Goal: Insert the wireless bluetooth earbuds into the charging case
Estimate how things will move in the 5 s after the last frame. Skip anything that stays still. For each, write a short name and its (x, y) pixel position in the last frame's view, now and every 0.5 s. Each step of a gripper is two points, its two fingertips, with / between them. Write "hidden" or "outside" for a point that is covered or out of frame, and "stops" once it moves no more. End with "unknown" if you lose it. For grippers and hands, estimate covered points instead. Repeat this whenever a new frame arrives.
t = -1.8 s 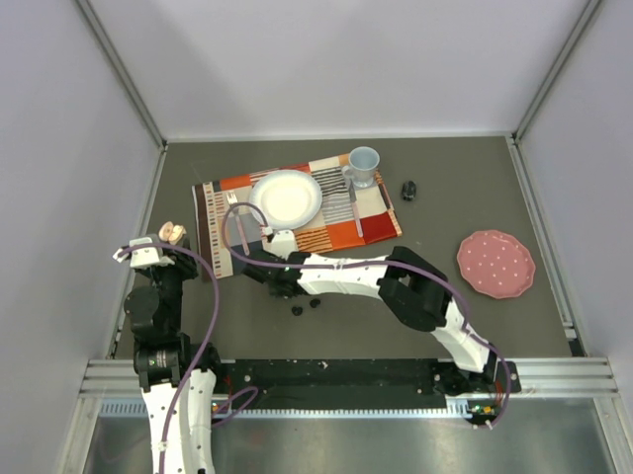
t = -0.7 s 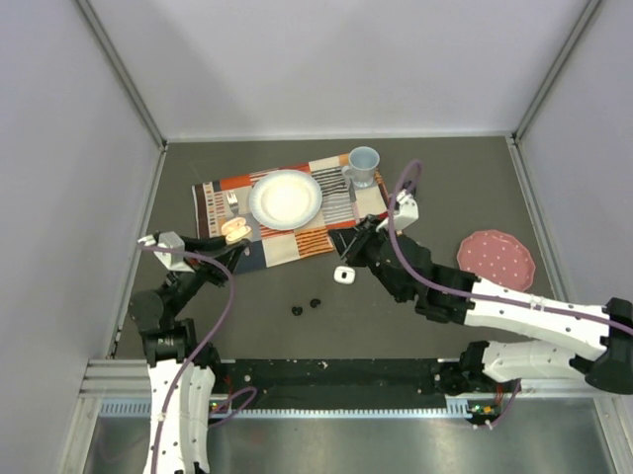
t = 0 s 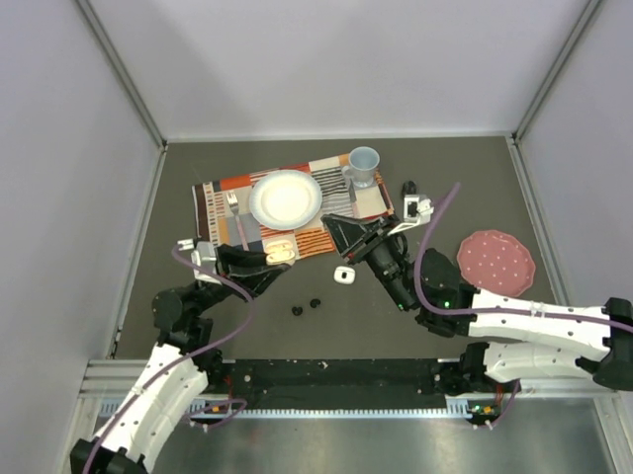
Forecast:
pale pink charging case: (280, 253) (287, 250) stops
robot's left gripper: (285, 255)/(288, 262) (297, 250)/(300, 258) (299, 248)/(303, 256) (300, 248)/(304, 256) (301, 248)/(305, 255) (298, 246)/(302, 254) (296, 245)/(301, 252) stops
robot's right gripper: (326, 215)/(329, 214) (309, 226)/(312, 225) (297, 234)/(300, 233) (291, 237)/(293, 236) (288, 237)/(291, 236) (286, 236)/(290, 234) (285, 236)/(288, 234) (284, 238)/(287, 236) (285, 242)/(288, 241) (280, 246)/(291, 242) (279, 241)/(301, 229)

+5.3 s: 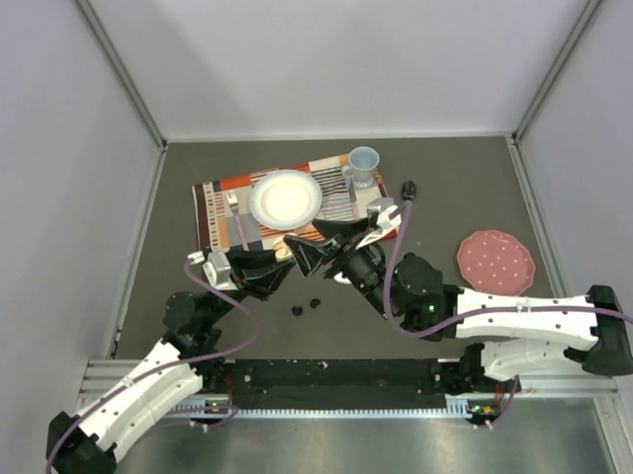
pale pink charging case: (286, 248) (294, 257) (305, 266) (308, 270) (309, 271) (339, 263) (368, 264) (391, 272) (391, 276) (386, 276) (386, 276)
robot's left gripper: (293, 248)/(297, 256) (297, 259)/(302, 266) (309, 268)/(312, 277) (311, 273)/(314, 281) (312, 272)/(314, 280) (332, 259)/(335, 265) (398, 267)/(402, 269) (396, 276)/(400, 276) (388, 279)/(396, 279) (373, 273)/(387, 276) (355, 236)/(373, 242)
robot's right gripper: (287, 234)/(313, 220) (329, 212)/(361, 210) (312, 229)/(344, 225) (299, 247)/(330, 242) (310, 256)/(340, 251) (376, 230)/(409, 237) (428, 227)/(458, 244) (430, 230)/(460, 247) (427, 231)/(458, 248) (431, 229)/(463, 247) (427, 227)/(458, 242)

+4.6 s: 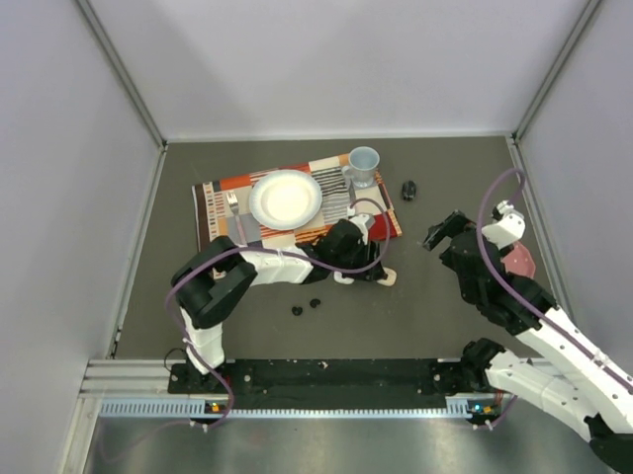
black charging case: (408, 191) (408, 191) (408, 191) (408, 191) (408, 191) (408, 191) (409, 191) (400, 195) (357, 223) (345, 234) (342, 232)
robot's left gripper: (369, 271)/(385, 274) (347, 232)/(367, 239) (282, 231)/(312, 247) (262, 242)/(293, 256) (261, 244)/(293, 258) (264, 244)/(296, 258) (264, 244)/(296, 257) (269, 241)/(301, 252) (296, 236)/(324, 252) (316, 236)/(343, 257) (325, 228)/(349, 243)
robot's right gripper: (433, 228)/(465, 247) (423, 222)/(453, 236) (407, 197)/(427, 204) (402, 184)/(421, 188) (403, 193)/(421, 196) (400, 190)/(419, 193) (406, 189)/(416, 192) (399, 184)/(408, 191) (350, 220)/(358, 227) (341, 223)/(347, 231) (339, 221)/(345, 230)

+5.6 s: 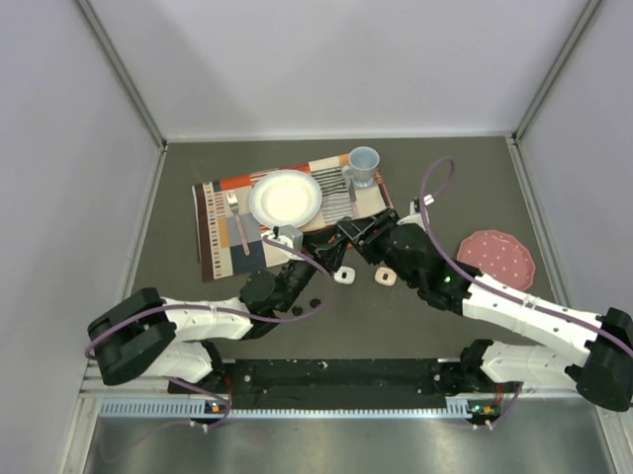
black charging case: (342, 231) (343, 230) (335, 231) (324, 247) (321, 256) (318, 256) (317, 254) stops
robot's left gripper: (337, 224)/(350, 231) (341, 226)/(349, 231) (337, 226)/(343, 231) (319, 245)/(324, 253) (319, 254)/(324, 262) (319, 253)/(323, 260) (317, 250)/(321, 258) (318, 252)/(322, 260) (317, 251)/(322, 259) (312, 249)/(320, 261) (303, 246)/(314, 261)
robot's right gripper: (340, 224)/(346, 232) (341, 222)/(347, 231) (337, 217)/(356, 230) (326, 229)/(345, 235) (323, 252)/(332, 259) (323, 252)/(329, 258) (323, 251)/(326, 255) (322, 246)/(328, 255) (322, 247)/(326, 252) (322, 244)/(325, 250) (322, 239)/(322, 245)

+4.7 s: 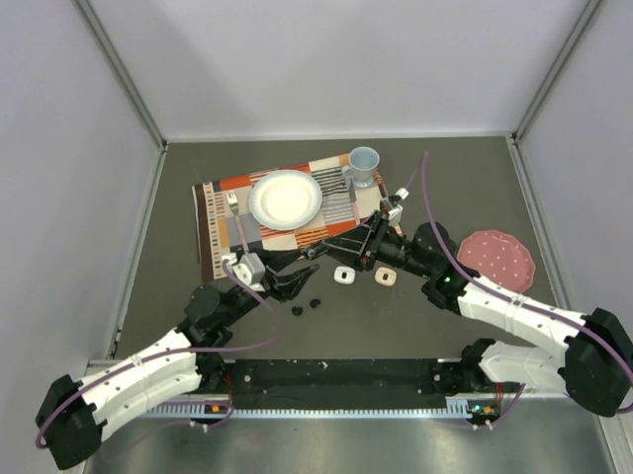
black charging case: (315, 251) (314, 250) (313, 250) (313, 248) (314, 253) (315, 258) (315, 261) (314, 261) (305, 259) (291, 257) (280, 257)
robot's left gripper: (306, 249)/(317, 264) (305, 244)/(316, 259) (309, 244)/(318, 257) (313, 245)/(318, 253) (308, 248)/(314, 256) (308, 257)/(313, 265) (310, 259)/(315, 267) (311, 261)/(315, 269) (310, 268)/(314, 277) (293, 261)/(298, 269) (269, 261)/(276, 268)
robot's right gripper: (323, 241)/(324, 248) (322, 240)/(322, 247) (321, 241)/(321, 249) (321, 240)/(321, 248) (324, 234)/(336, 243) (327, 254)/(347, 244) (321, 263)/(342, 253) (319, 261)/(342, 251) (315, 251)/(337, 242) (317, 240)/(341, 231) (323, 245)/(346, 240)

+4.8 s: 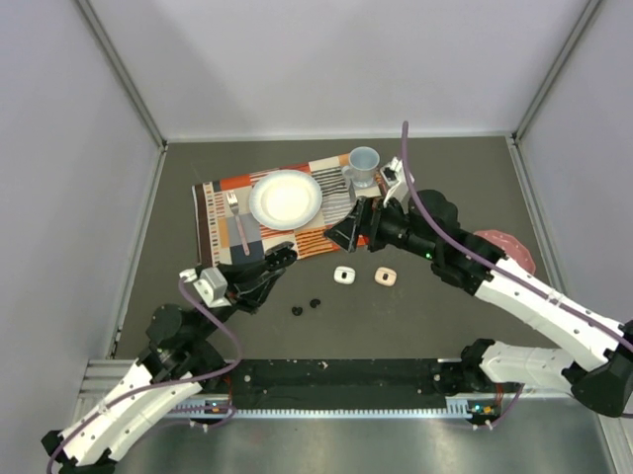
robot's right gripper: (325, 231)/(350, 226) (323, 265)/(345, 261) (320, 293)/(337, 288) (316, 297)/(330, 292) (312, 296)/(323, 292) (312, 301)/(318, 298) stops

